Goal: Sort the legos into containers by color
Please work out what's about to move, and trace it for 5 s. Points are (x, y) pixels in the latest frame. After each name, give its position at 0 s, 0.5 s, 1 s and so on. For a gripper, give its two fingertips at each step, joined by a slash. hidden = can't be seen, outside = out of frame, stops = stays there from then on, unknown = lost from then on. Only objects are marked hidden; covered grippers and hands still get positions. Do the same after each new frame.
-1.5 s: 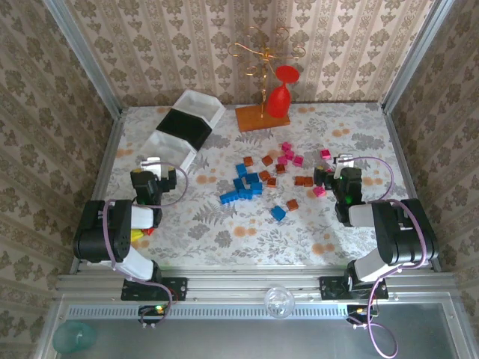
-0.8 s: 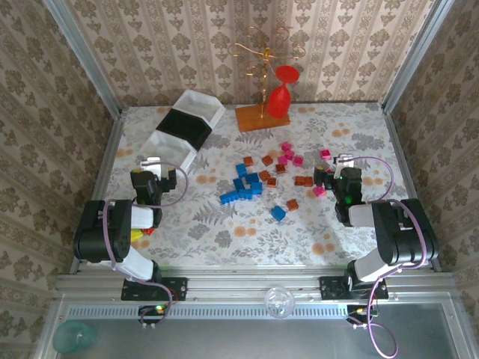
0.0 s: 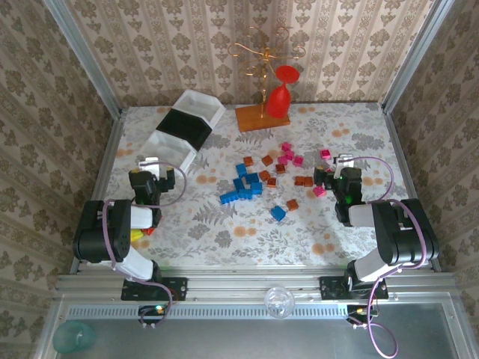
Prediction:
white and black three-bin tray: (183, 131) (185, 131) (187, 131) (189, 132) (189, 137) (190, 143) (201, 142) (203, 139) stops
gold rack with wooden base: (264, 88) (264, 88) (264, 88) (264, 88) (264, 88) (266, 88) (271, 88) (274, 88) stops
red wine glass: (281, 93) (281, 93) (281, 93) (281, 93) (281, 93) (284, 93) (289, 93) (294, 92) stops
robot's left gripper: (141, 170)/(167, 168) (129, 158)/(153, 149) (164, 148)/(185, 142) (165, 140)/(185, 134) (170, 139)/(183, 134) (169, 147)/(178, 145) (183, 143)/(191, 141) (185, 136)/(198, 134) (167, 125)/(186, 121) (202, 187)/(222, 188) (217, 194)/(234, 201)
robot's right gripper: (321, 167)/(347, 168) (337, 144)/(362, 153) (289, 164)/(314, 165) (288, 166)/(313, 167) (285, 170)/(310, 171) (285, 171)/(310, 171) (285, 172)/(310, 172) (285, 171)/(310, 171) (286, 165)/(312, 165) (281, 174)/(306, 171) (280, 177)/(305, 175)

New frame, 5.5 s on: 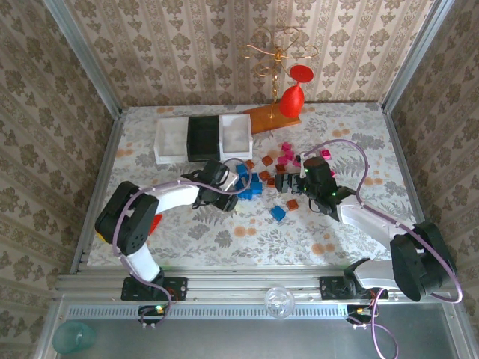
long blue lego brick: (229, 197) (231, 196) (213, 185) (172, 141) (177, 138) stops
robot's left gripper: (221, 196)/(232, 203) (228, 196)/(233, 200) (217, 192)/(223, 194) (167, 140)/(173, 139) (166, 131)/(178, 129) (180, 151)/(197, 150) (197, 171)/(216, 174) (209, 174)/(228, 179) (220, 177)/(238, 185) (230, 187)/(245, 195) (235, 199)/(252, 207)
robot's right gripper: (280, 177)/(304, 175) (264, 186)/(284, 180) (262, 188)/(281, 181) (249, 199)/(267, 188) (251, 194)/(270, 183) (252, 193)/(273, 182) (260, 188)/(284, 179) (273, 188)/(299, 180) (283, 191)/(309, 182) stops

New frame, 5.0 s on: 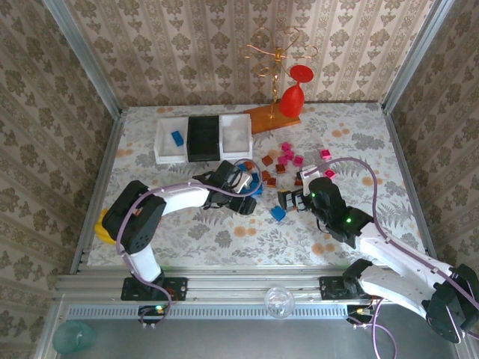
blue lego brick: (245, 194) hidden hidden hidden hidden hidden (177, 150) stops
robot's left gripper: (235, 199)/(252, 207) (239, 192)/(257, 201) (240, 191)/(254, 197) (223, 185)/(235, 189) (167, 144)/(179, 141) (159, 137)/(173, 135) (170, 142)/(189, 139) (210, 178)/(226, 181) (213, 176)/(230, 180) (212, 176)/(228, 180) (204, 171)/(222, 175)
robot's right gripper: (283, 190)/(309, 181) (283, 190)/(309, 182) (283, 191)/(309, 182) (283, 191)/(308, 182) (254, 197)/(275, 185) (238, 190)/(259, 178) (248, 186)/(272, 176) (268, 185)/(287, 182) (265, 186)/(280, 184) (267, 182)/(278, 181) (262, 173)/(270, 172)

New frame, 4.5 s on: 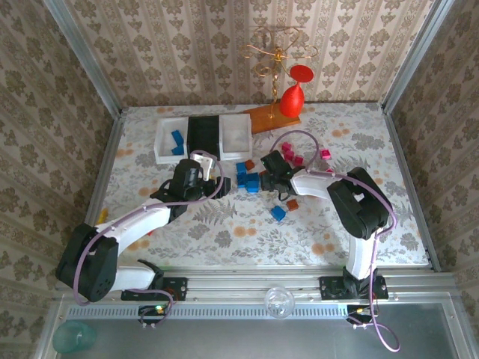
brown lego brick: (264, 175) (264, 175) (264, 175) (264, 175) (264, 175) (264, 175) (264, 175) hidden hidden hidden (203, 142)
robot's left gripper: (212, 176)/(228, 180) (203, 171)/(222, 175) (174, 173)/(196, 172) (173, 179)/(194, 177) (185, 179)/(204, 179) (211, 179)/(228, 185) (209, 179)/(227, 184) (208, 178)/(226, 183) (205, 177)/(224, 181) (174, 168)/(193, 164) (177, 165)/(195, 162)
robot's right gripper: (267, 181)/(278, 180) (262, 172)/(269, 171) (223, 143)/(230, 142) (202, 129)/(211, 128) (220, 134)/(235, 132) (268, 175)/(284, 171) (264, 180)/(276, 176) (260, 178)/(271, 175) (262, 176)/(268, 174) (220, 147)/(226, 145) (199, 132)/(207, 130)

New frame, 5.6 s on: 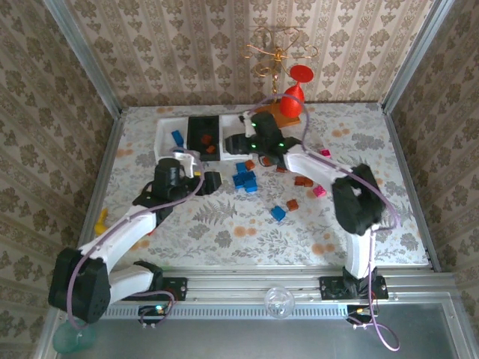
blue lego brick: (241, 168) (241, 168) (241, 168) (238, 169) (231, 172) (224, 174) (223, 174) hidden hidden hidden hidden
blue lego brick: (238, 181) (238, 181) (238, 181) (237, 182) (231, 185) (226, 189) stops
blue lego brick: (249, 177) (249, 177) (249, 177) (247, 178) (242, 184) (237, 191) (236, 192) (236, 192) (236, 192) hidden hidden
blue lego brick: (251, 185) (251, 185) (251, 185) (251, 186) (250, 191) (250, 195) stops
brown lego brick: (249, 165) hidden hidden hidden hidden (231, 179) stops
robot's left gripper: (201, 174)/(219, 175) (211, 178)/(228, 179) (208, 176)/(225, 178) (206, 177)/(224, 178) (198, 179)/(216, 180) (207, 181)/(224, 183) (214, 172)/(229, 175) (209, 170)/(220, 171) (205, 175)/(212, 175) (170, 141)/(178, 140) (162, 133)/(175, 130)
robot's right gripper: (228, 142)/(243, 139) (248, 163)/(261, 161) (238, 163)/(256, 160) (234, 168)/(250, 165) (225, 189)/(238, 183) (238, 174)/(252, 171) (243, 175)/(258, 172) (243, 175)/(258, 172) (243, 176)/(258, 174) (218, 196)/(235, 182) (224, 191)/(243, 177)

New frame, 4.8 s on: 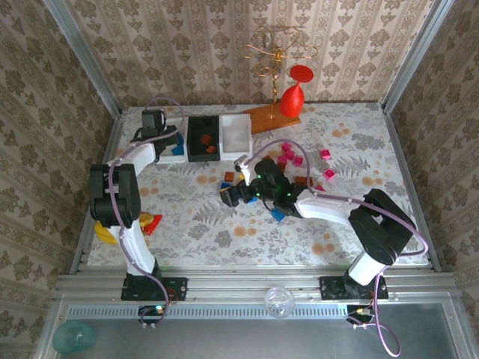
brown lego brick: (229, 177) (229, 177) (229, 177) hidden hidden hidden (209, 133) hidden (211, 135) stops
robot's left gripper: (165, 134)/(173, 132) (162, 137)/(178, 133) (216, 168)/(233, 171) (225, 171)/(238, 174) (227, 174)/(235, 177) (209, 152)/(216, 153) (198, 128)/(206, 128) (199, 128)/(213, 127) (207, 165)/(221, 165) (200, 173)/(215, 173) (201, 174)/(215, 174)
robot's right gripper: (222, 191)/(240, 177) (231, 190)/(252, 177) (268, 181)/(291, 176) (269, 185)/(293, 180) (269, 185)/(293, 180) (260, 191)/(282, 183) (257, 194)/(278, 184) (258, 193)/(279, 183) (256, 182)/(280, 175) (260, 164)/(277, 159) (262, 159)/(274, 156)

